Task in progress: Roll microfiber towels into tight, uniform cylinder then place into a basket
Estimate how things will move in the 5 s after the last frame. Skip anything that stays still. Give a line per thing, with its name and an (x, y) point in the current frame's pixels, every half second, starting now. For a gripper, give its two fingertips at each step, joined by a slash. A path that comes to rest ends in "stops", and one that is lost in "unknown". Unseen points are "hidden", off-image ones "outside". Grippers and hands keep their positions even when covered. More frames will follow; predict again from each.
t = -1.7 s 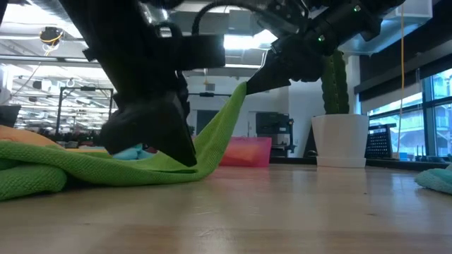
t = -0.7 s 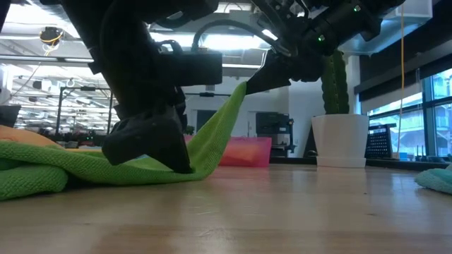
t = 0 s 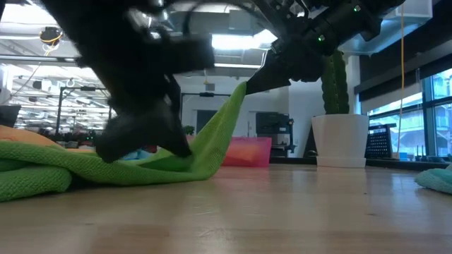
green microfiber towel: (112, 160) (112, 134) (133, 111) (214, 93) (227, 105) (219, 134) (212, 162) (216, 160) (220, 158) (226, 157) (235, 158)
robot's left gripper: (187, 151)/(187, 151) (179, 41)/(179, 41) outside outside outside outside (139, 21)/(139, 21) (142, 70)/(142, 70) (145, 61)/(145, 61) (150, 89)/(150, 89) (172, 89)/(172, 89)
robot's right gripper: (240, 93)/(240, 92) (242, 72)/(242, 72) (265, 19)/(265, 19) outside outside outside (299, 64)/(299, 64) (282, 77)/(282, 77) (284, 72)/(284, 72) (279, 76)/(279, 75) (277, 77)/(277, 77)

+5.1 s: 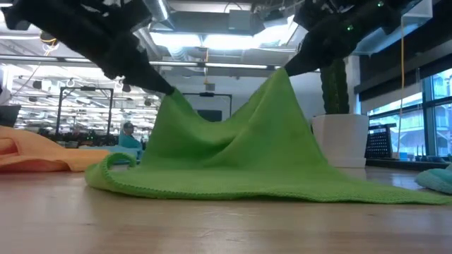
green microfiber towel: (237, 159) (233, 155) (239, 164) (220, 167) (202, 170) (185, 172) (181, 170) (186, 179) (187, 181) (191, 177) (198, 179)
robot's left gripper: (172, 91)/(172, 91) (143, 65)/(143, 65) (112, 129)/(112, 129) (90, 147)/(90, 147) (10, 173)/(10, 173) (82, 48)/(82, 48) (77, 47)/(77, 47) (93, 48)/(59, 23) (185, 69)/(181, 61) (180, 156)/(177, 155) (175, 174)/(174, 174)
robot's right gripper: (277, 75)/(277, 75) (304, 70)/(303, 71) (352, 91)/(351, 91) (399, 82)/(380, 89) (386, 82)/(365, 90) (346, 89)/(334, 94) (336, 88)/(326, 92) (335, 86)/(325, 91) (322, 108)/(316, 111) (316, 171)/(307, 170) (365, 168)/(344, 171)

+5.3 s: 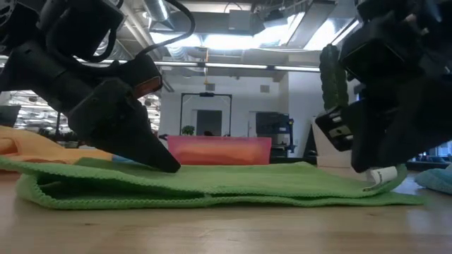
green microfiber towel: (205, 185) (205, 185) (205, 185) (205, 184) (203, 183) (201, 182) (200, 181) (199, 181) (195, 182) (189, 183) (189, 183)
robot's left gripper: (177, 169)/(178, 170) (187, 93)/(183, 80) (146, 99)/(109, 69) (96, 197)/(83, 202) outside outside (22, 141)/(22, 148) (59, 151)/(60, 161) (40, 169)/(31, 182) (2, 173)/outside (43, 156)/(26, 167)
robot's right gripper: (386, 165)/(360, 168) (314, 109)/(299, 113) (270, 143)/(260, 144) (244, 182)/(238, 179) stops

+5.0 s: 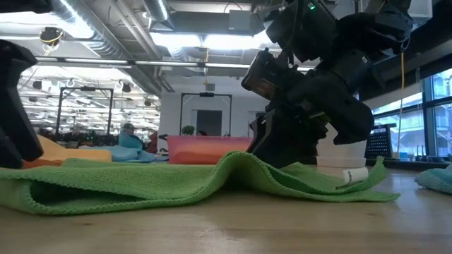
green microfiber towel: (189, 183) (189, 183) (189, 183) (192, 185) (195, 188) (195, 188) (194, 187) (192, 186) (191, 184) (208, 178) (216, 176)
robot's left gripper: (43, 156)/(26, 167) (54, 160)/(40, 173) (54, 170)/(43, 183) (45, 182)/(20, 197) (52, 170)/(9, 182) (16, 176)/outside (18, 189)/outside (54, 159)/(44, 166) (74, 180)/(74, 180) (126, 182)/(126, 183) (114, 160)/(114, 160)
robot's right gripper: (241, 183)/(237, 181) (241, 183)/(237, 181) (241, 183)/(237, 181) (241, 183)/(237, 181) (241, 183)/(237, 181) (241, 183)/(237, 181) (241, 183)/(237, 181) (241, 183)/(237, 181) (241, 183)/(237, 181) (241, 181)/(240, 177) (273, 166)/(269, 163)

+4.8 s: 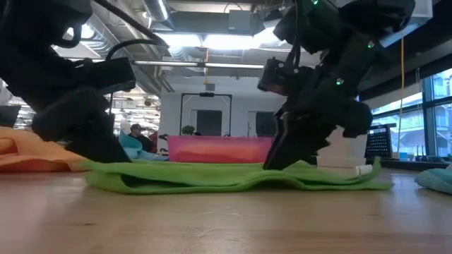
green microfiber towel: (222, 176) (206, 176) (206, 176) (207, 176) (207, 176) (209, 175) (212, 175) (214, 174) (213, 174) (208, 174) (204, 174)
robot's left gripper: (124, 180)/(124, 180) (111, 133)/(110, 132) (81, 162)/(78, 161) (89, 165)/(88, 163) (84, 174)/(83, 173) (83, 177)/(82, 175) (56, 192)/(50, 190) (94, 184)/(92, 183) (46, 184)/(38, 183) (33, 184)/(27, 184) (101, 179)/(101, 179)
robot's right gripper: (269, 173)/(266, 170) (233, 116)/(229, 119) (166, 148)/(165, 148) (138, 174)/(141, 172) (142, 179)/(144, 176) (142, 179)/(144, 176) (143, 180)/(145, 178) (144, 180)/(146, 178) (145, 182)/(147, 180) stops

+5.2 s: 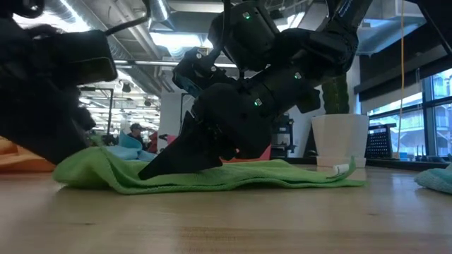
robot's left gripper: (93, 184)/(93, 184) (22, 163)/(19, 163) (91, 172)/(91, 172) (97, 160)/(97, 159) (39, 173)/(38, 172) (28, 117)/(28, 116) (97, 150)/(96, 150) (125, 97)/(122, 97) (104, 25)/(101, 25) (106, 131)/(82, 143) (107, 167)/(76, 187)
robot's right gripper: (146, 184)/(148, 181) (147, 184)/(149, 182) (147, 185)/(149, 182) (147, 185)/(149, 182) (147, 185)/(149, 182) (147, 174)/(149, 173) (145, 173)/(146, 172) (153, 178)/(151, 176) (228, 24)/(219, 36) outside/(253, 12) (270, 10)/(261, 24)

